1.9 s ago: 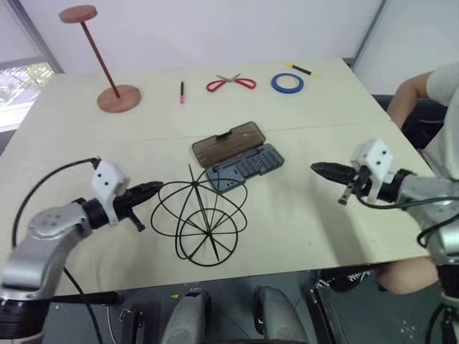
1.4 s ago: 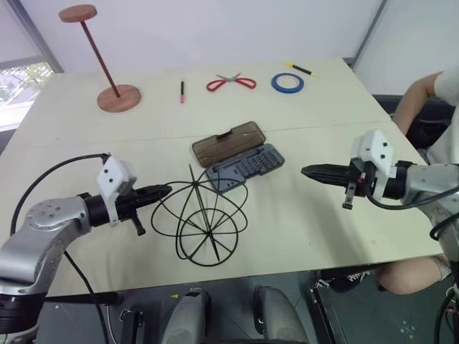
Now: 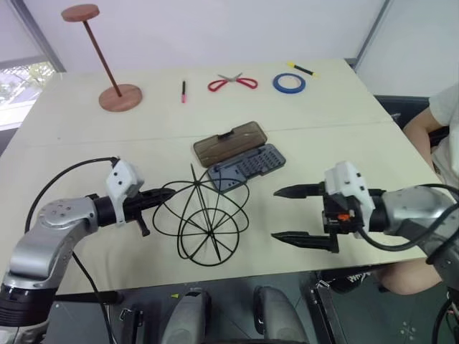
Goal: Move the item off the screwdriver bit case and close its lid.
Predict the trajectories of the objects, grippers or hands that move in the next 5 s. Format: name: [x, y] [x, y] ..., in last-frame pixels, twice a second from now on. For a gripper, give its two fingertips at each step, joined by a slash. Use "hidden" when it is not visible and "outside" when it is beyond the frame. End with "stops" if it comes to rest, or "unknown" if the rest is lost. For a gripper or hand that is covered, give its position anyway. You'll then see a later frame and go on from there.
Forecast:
black wire hat stand: [201, 216] [201, 216] [200, 217] [217, 200] [254, 150] [322, 95] [390, 106] [406, 116] stops
left gripper: [176, 191]/[176, 193] [175, 193]/[175, 195] [174, 194]/[174, 196] [172, 191]/[172, 193] [176, 190]/[176, 192] [179, 192]/[179, 194] [182, 194]/[182, 196] [185, 193]/[185, 195] [188, 192]/[188, 194] [188, 191]/[188, 193] [184, 180]/[184, 182]
right gripper: [273, 194]/[270, 234] [248, 196]/[248, 236] [235, 208]/[235, 225] [249, 187]/[249, 191] [288, 125]/[288, 129] [352, 77]/[350, 80] [394, 104]/[392, 106] [413, 125]/[410, 127] [412, 116]/[409, 118] [426, 113]/[402, 122] [429, 122]/[399, 133]

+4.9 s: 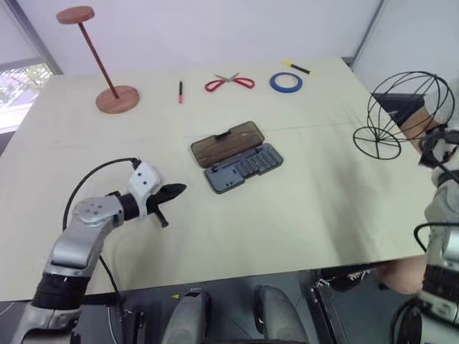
left gripper: [186, 185]/[186, 187] [175, 162]/[176, 164] [161, 167]/[162, 169] [156, 171]/[157, 172] [148, 176]/[150, 178] [159, 163]/[171, 170] [171, 151]/[192, 162] [176, 141]/[200, 152] [183, 139]/[203, 150] [190, 138]/[206, 147] [200, 146]/[202, 148]
right gripper: [450, 128]/[420, 139] [345, 98]/[312, 107] [282, 104]/[262, 124] [260, 113]/[248, 134] [256, 119]/[247, 140] [258, 118]/[243, 140] [261, 118]/[240, 139] [265, 117]/[240, 137] [268, 116]/[242, 136] [271, 116]/[244, 134] [278, 116]/[250, 133]

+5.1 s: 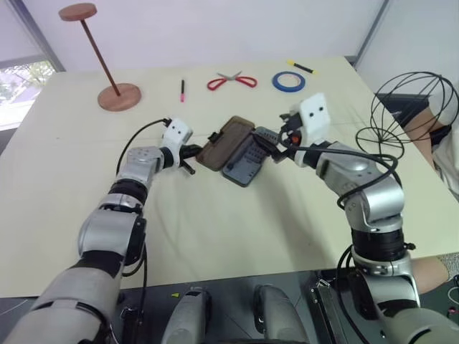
screwdriver bit case with translucent lid: [238, 150] [240, 153] [240, 153] [240, 153] [235, 155] [228, 178] [220, 197] [223, 188] [226, 188] [228, 189] [227, 191]
left gripper: [202, 147]/[202, 149] [199, 169]/[199, 171] [194, 130]/[210, 146] [199, 143]/[217, 157] [201, 148]/[207, 154] [198, 161]/[199, 164] [194, 168]/[194, 171] [197, 161]/[197, 164] [201, 158]/[201, 161] [204, 158]/[204, 161] [202, 144]/[206, 168]

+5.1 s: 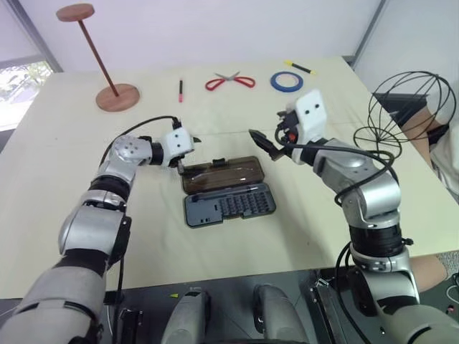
screwdriver bit case with translucent lid: [227, 191] [224, 192] [224, 192] [224, 192] [224, 192] [224, 192] [223, 192] [219, 189] [214, 187] [214, 178] [212, 181]
left gripper: [202, 140]/[207, 169] [182, 135]/[202, 152] [186, 164]/[192, 169] [199, 204]/[200, 207] [202, 203]/[203, 206] [202, 204]/[203, 206] [202, 205]/[202, 208] [200, 205]/[201, 208] [202, 203]/[202, 206] [202, 197]/[203, 199] [204, 186]/[205, 189]
right gripper: [276, 113]/[248, 130] [261, 126]/[245, 150] [249, 132]/[238, 158] [243, 138]/[234, 163] [245, 138]/[235, 163] [247, 148]/[237, 170] [245, 148]/[235, 169] [241, 156]/[240, 159] [237, 153]/[237, 157] [241, 142]/[241, 146] [243, 149]/[243, 152]

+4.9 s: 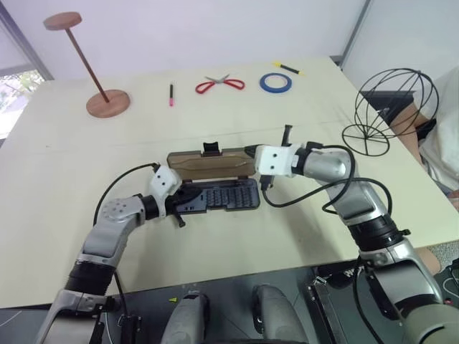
screwdriver bit case with translucent lid: [213, 181] [208, 183] [206, 184] [206, 184] [206, 184] [206, 184] [207, 185] [208, 191] [209, 203] stops
left gripper: [202, 188]/[202, 191] [214, 175]/[215, 178] [200, 116]/[202, 118] [180, 128]/[181, 130] [176, 139]/[177, 141] [176, 150]/[177, 152] [177, 162]/[178, 164] [174, 169]/[175, 171] [166, 180]/[166, 182] [188, 159]/[188, 161] [209, 167]/[209, 170]
right gripper: [244, 148]/[244, 152] [239, 151]/[239, 155] [237, 151]/[237, 155] [237, 151]/[237, 154] [237, 150]/[237, 154] [239, 144]/[238, 159] [242, 137]/[240, 164] [266, 116]/[257, 152] [263, 134]/[255, 165] [232, 197]/[230, 205] [199, 228]/[199, 231]

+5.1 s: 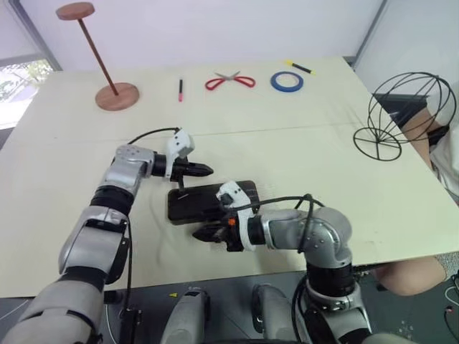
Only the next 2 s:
left gripper: [214, 171]/[213, 173] [219, 169]/[219, 171] [222, 180]/[222, 182] [223, 181]/[223, 183] [226, 181]/[225, 183]
right gripper: [193, 233]/[192, 235] [209, 223]/[209, 226] [208, 222]/[208, 225] [210, 219]/[209, 222] [215, 218]/[214, 221]

